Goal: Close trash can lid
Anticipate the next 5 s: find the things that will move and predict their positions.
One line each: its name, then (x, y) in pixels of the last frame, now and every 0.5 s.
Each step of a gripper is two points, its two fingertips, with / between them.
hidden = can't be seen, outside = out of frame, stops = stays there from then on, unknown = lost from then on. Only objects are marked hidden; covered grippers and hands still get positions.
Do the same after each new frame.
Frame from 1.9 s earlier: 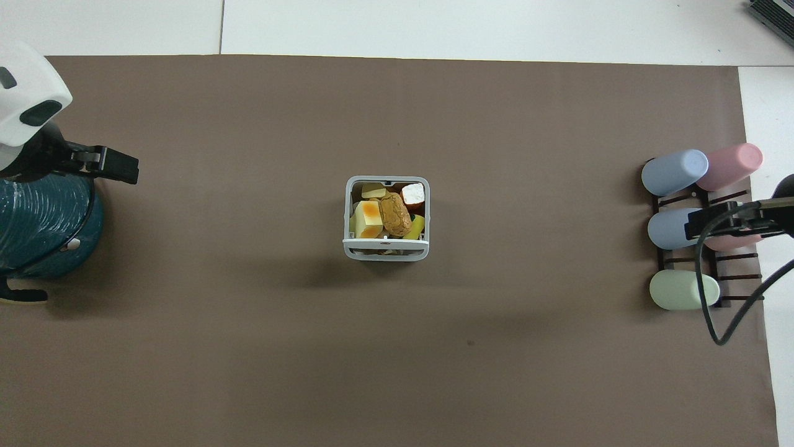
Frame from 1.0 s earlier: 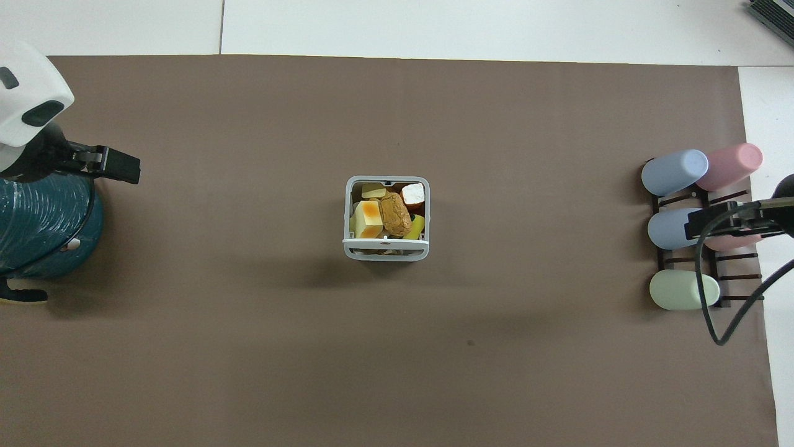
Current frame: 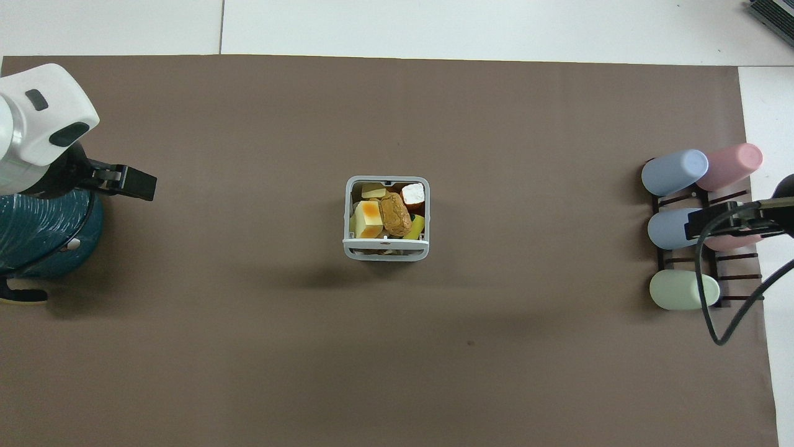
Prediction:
white trash can lid: (386, 247) (386, 247) (386, 247) (386, 247) (386, 247) (386, 247) (386, 245) (387, 231) (387, 222) stops
robot's left gripper: (172, 197)/(112, 190) (190, 203)/(130, 193) (264, 232)/(204, 224) (332, 268)/(274, 266) (368, 289)/(346, 290) (387, 274)/(375, 274) (402, 250)/(393, 251) (396, 217)/(387, 219) (389, 200)/(381, 202) (388, 191)/(380, 193) (390, 189)/(382, 191)

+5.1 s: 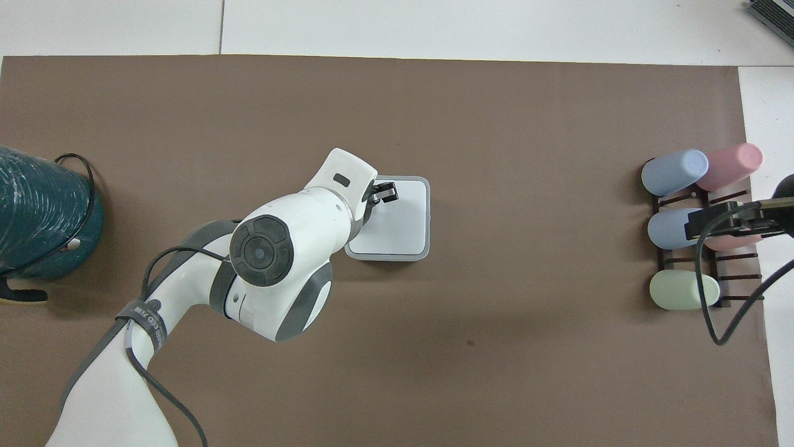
robot's left gripper: (390, 189)/(382, 191) (390, 188)/(382, 190) (387, 189)/(383, 190) (386, 189)/(385, 189) (386, 188)/(385, 188) (386, 189)/(386, 189) (385, 194)/(385, 194) (373, 190)/(372, 190) (295, 167)/(295, 167) (195, 174)/(194, 174) (157, 196)/(148, 195)

